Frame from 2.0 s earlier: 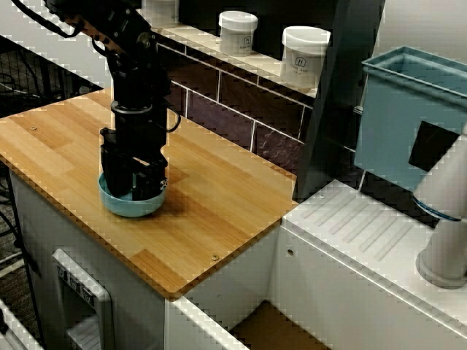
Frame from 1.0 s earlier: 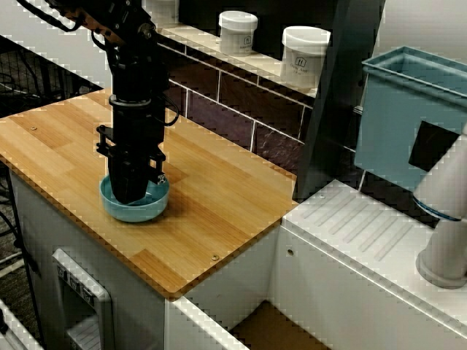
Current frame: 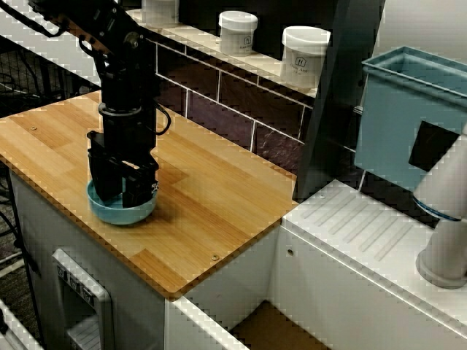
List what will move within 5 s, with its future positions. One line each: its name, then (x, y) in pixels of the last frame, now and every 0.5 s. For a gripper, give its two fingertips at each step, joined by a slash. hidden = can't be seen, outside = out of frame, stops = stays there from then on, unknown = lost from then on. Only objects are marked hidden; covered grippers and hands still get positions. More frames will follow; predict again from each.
teal bowl: (122, 199) (123, 199) (123, 198) (123, 207) (122, 216) (122, 219) (122, 219) (122, 220) (125, 206) (129, 182) (135, 136)
black robot gripper: (107, 198)/(134, 209) (109, 175)/(138, 186) (111, 152)/(143, 163) (105, 155)/(136, 169) (99, 159)/(130, 174) (89, 170)/(118, 187) (85, 200)/(114, 218) (96, 218)/(111, 226) (101, 203)/(110, 208) (103, 177)/(112, 182) (110, 132)/(118, 137)

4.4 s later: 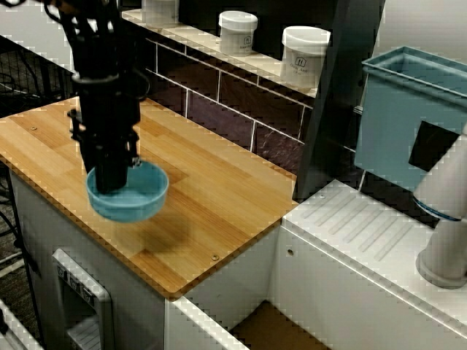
teal bowl: (128, 191) (134, 145) (140, 99) (138, 79) (129, 97) (130, 114) (125, 135) (114, 143) (111, 139) stops
black robot gripper: (101, 186)/(110, 191) (108, 141)/(117, 146) (115, 96)/(124, 100) (113, 77)/(121, 82) (104, 92)/(111, 96) (105, 106)/(111, 111) (105, 114)/(118, 123) (100, 113)/(123, 129) (97, 114)/(125, 133) (102, 122)/(131, 140) (111, 138)/(139, 156)

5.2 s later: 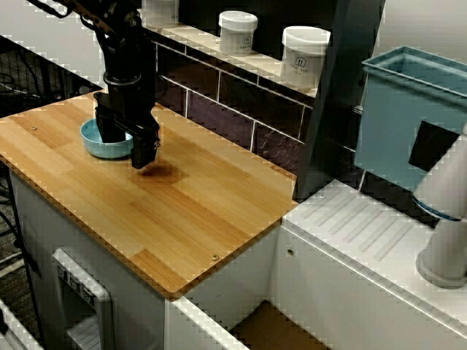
teal bowl: (110, 137) (110, 140) (105, 136) (111, 132) (126, 139) (155, 161) (168, 186) (168, 190) (169, 194) stops
black robot gripper: (113, 147)/(142, 167) (119, 154)/(134, 167) (121, 150)/(128, 156) (128, 147)/(136, 152) (144, 154)/(152, 160) (172, 179)/(180, 185) (182, 198)/(193, 205) (166, 187)/(184, 198) (149, 177)/(175, 190) (136, 170)/(168, 186) (136, 178)/(167, 195)

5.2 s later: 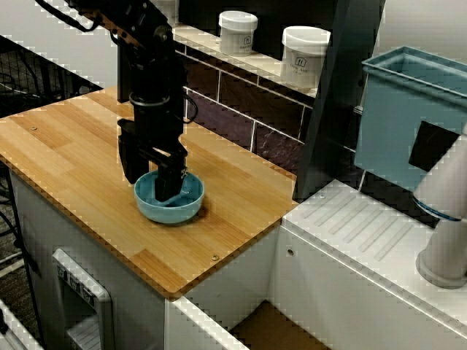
teal bowl: (169, 197) (170, 194) (169, 178) (158, 166) (140, 157) (122, 147) (105, 142) (91, 143) (98, 146) (114, 153) (134, 163)
black robot gripper: (136, 182)/(167, 199) (147, 190)/(157, 196) (144, 173)/(153, 178) (129, 161)/(140, 166) (105, 153)/(123, 158) (81, 144)/(105, 149) (61, 142)/(89, 147) (51, 147)/(81, 153) (64, 150)/(97, 155) (79, 153)/(113, 160) (96, 167)/(132, 175)

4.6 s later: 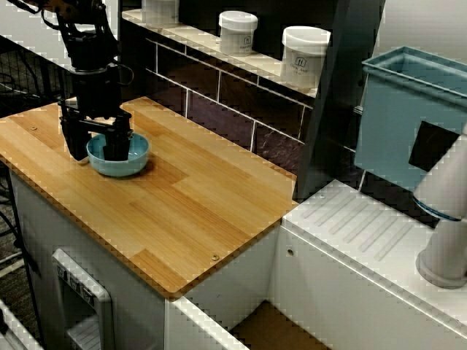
teal bowl: (118, 155) (138, 165) (159, 177) (179, 193) (183, 196) (183, 196) (183, 196) (183, 196) (183, 196) (183, 196) (176, 192)
black robot gripper: (81, 158)/(116, 165) (99, 170)/(136, 177) (119, 183)/(158, 191) (137, 197)/(176, 206) (132, 175)/(170, 184) (137, 165)/(173, 176) (151, 174)/(178, 184) (166, 185)/(181, 191) (173, 195)/(182, 198) (170, 203)/(179, 206) (160, 198)/(181, 203)

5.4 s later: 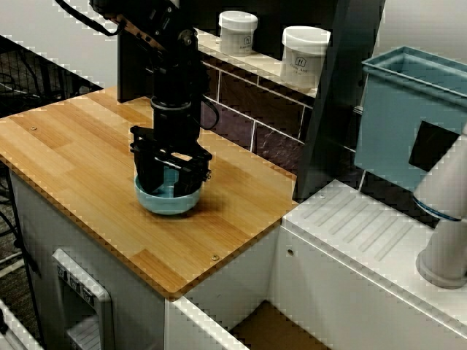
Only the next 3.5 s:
teal bowl: (169, 189) (161, 173) (158, 163) (158, 142) (152, 122) (141, 120) (129, 117) (118, 114)
black robot gripper: (151, 191)/(184, 200) (143, 175)/(177, 183) (141, 165)/(174, 172) (141, 143)/(173, 148) (136, 124)/(168, 128) (125, 121)/(156, 124) (114, 118)/(145, 120) (103, 114)/(133, 117)

